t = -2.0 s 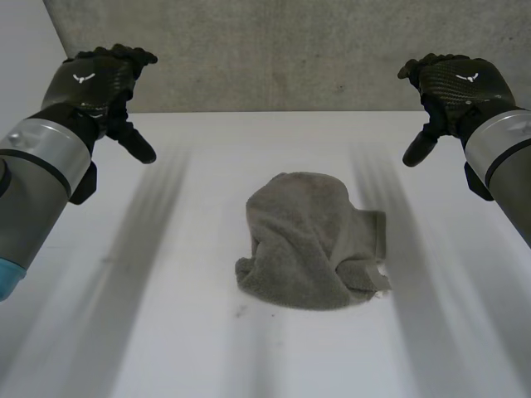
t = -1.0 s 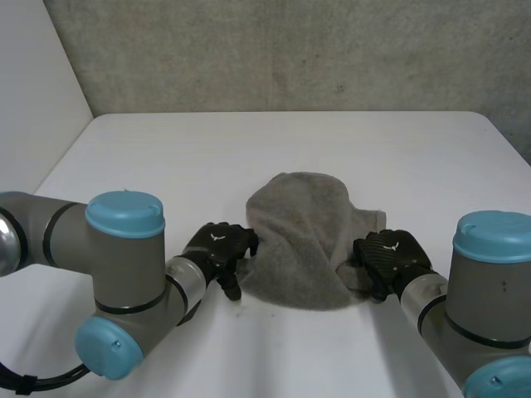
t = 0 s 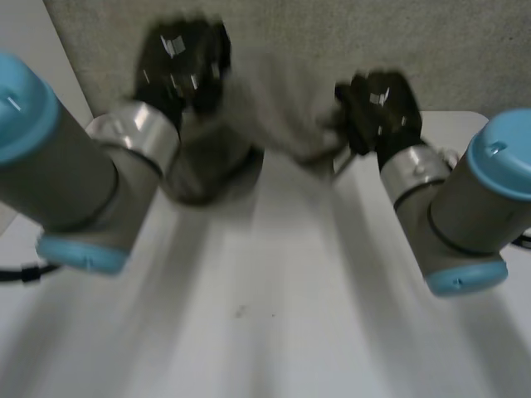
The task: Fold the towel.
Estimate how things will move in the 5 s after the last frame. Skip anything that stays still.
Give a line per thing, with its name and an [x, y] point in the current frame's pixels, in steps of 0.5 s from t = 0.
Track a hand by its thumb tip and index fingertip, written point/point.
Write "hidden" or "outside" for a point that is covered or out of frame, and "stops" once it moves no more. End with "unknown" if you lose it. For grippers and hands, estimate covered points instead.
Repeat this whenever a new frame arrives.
gray towel: [253, 126] [281, 212] [292, 229] [294, 228] [293, 226] [293, 226] [291, 226] [305, 233] [319, 240] [314, 250] [257, 21]
left hand: [212, 106]/[224, 75] [245, 240]/[264, 183] [191, 266]/[208, 220] [153, 259]/[168, 223] [149, 250]/[163, 217] [152, 243]/[162, 223] [146, 228]/[157, 216] [130, 204]/[137, 192] [114, 180]/[118, 168] [144, 208]/[149, 199] outside
right hand: [352, 141]/[341, 118] [386, 207]/[375, 183] [407, 217]/[397, 194] [413, 221]/[403, 197] [410, 227]/[401, 204] [408, 231]/[399, 208] [408, 231]/[399, 208] [447, 233]/[432, 213] [486, 235]/[465, 217] [444, 228]/[427, 217] [448, 32]/[440, 17]

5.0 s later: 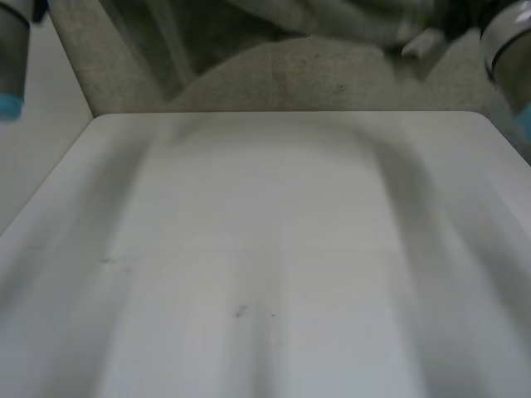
gray towel: [257, 21] [274, 85] [290, 149] [304, 201] [302, 199] [300, 200] [297, 200] [291, 197] [295, 198] [301, 219] [307, 231]
left hand: outside outside outside [134, 156]/[134, 146] [135, 158]/[135, 148] [136, 161]/[137, 151] [137, 161]/[137, 151] [136, 160]/[137, 150] [120, 163]/[120, 153] [110, 174]/[110, 163] [137, 170]/[139, 160]
right hand: [448, 32]/[440, 17] [447, 108]/[439, 88] [447, 185]/[437, 159] [442, 268]/[431, 237] [432, 287]/[412, 233] [426, 260]/[412, 227] [419, 248]/[406, 225] [421, 228]/[411, 213] [439, 200]/[428, 182] outside [495, 189]/[482, 182]

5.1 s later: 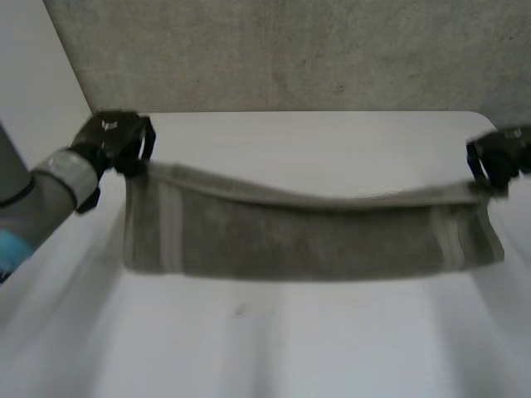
gray towel: [309, 233] [265, 8] [284, 184] [292, 202] [301, 220] [303, 219] [304, 215] [305, 215] [305, 215] [344, 223] [372, 227]
left hand: [143, 169]/[145, 159] outside [144, 180]/[144, 170] [141, 187]/[142, 178] [138, 195]/[141, 185] [151, 187]/[155, 177] [163, 178]/[172, 145] [158, 184]/[173, 113] [151, 201]/[163, 125] [154, 209]/[165, 133] [154, 211]/[165, 134]
right hand: [495, 189]/[482, 182] outside [424, 217]/[412, 203] [451, 214]/[438, 203] [479, 211]/[464, 202] [466, 197]/[455, 190] [458, 168]/[453, 139] [466, 178]/[458, 122] [463, 241]/[449, 209] outside [272, 242]/[243, 207]

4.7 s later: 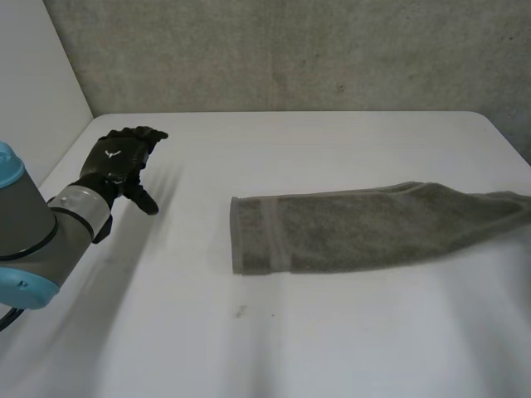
gray towel: [369, 229] [373, 226] [373, 226] [373, 226] [373, 226] [373, 226] [371, 225] [344, 226] [322, 228] stops
left hand: [154, 211]/[166, 135] [154, 211]/[164, 133] [154, 212]/[165, 134] [154, 214]/[166, 136] [155, 216]/[168, 138] [155, 216]/[167, 138] [155, 216]/[166, 138] [155, 216]/[166, 138] [155, 216]/[167, 139] [167, 219]/[183, 141] [232, 230]/[253, 154]
right hand: outside [272, 242]/[243, 207] [412, 201]/[407, 133] [454, 183]/[458, 130] [477, 161]/[488, 124] [481, 161]/[475, 149] [474, 142]/[468, 134] [368, 163]/[362, 149] [278, 192]/[270, 164] [292, 224]/[280, 154] [385, 263]/[370, 212]

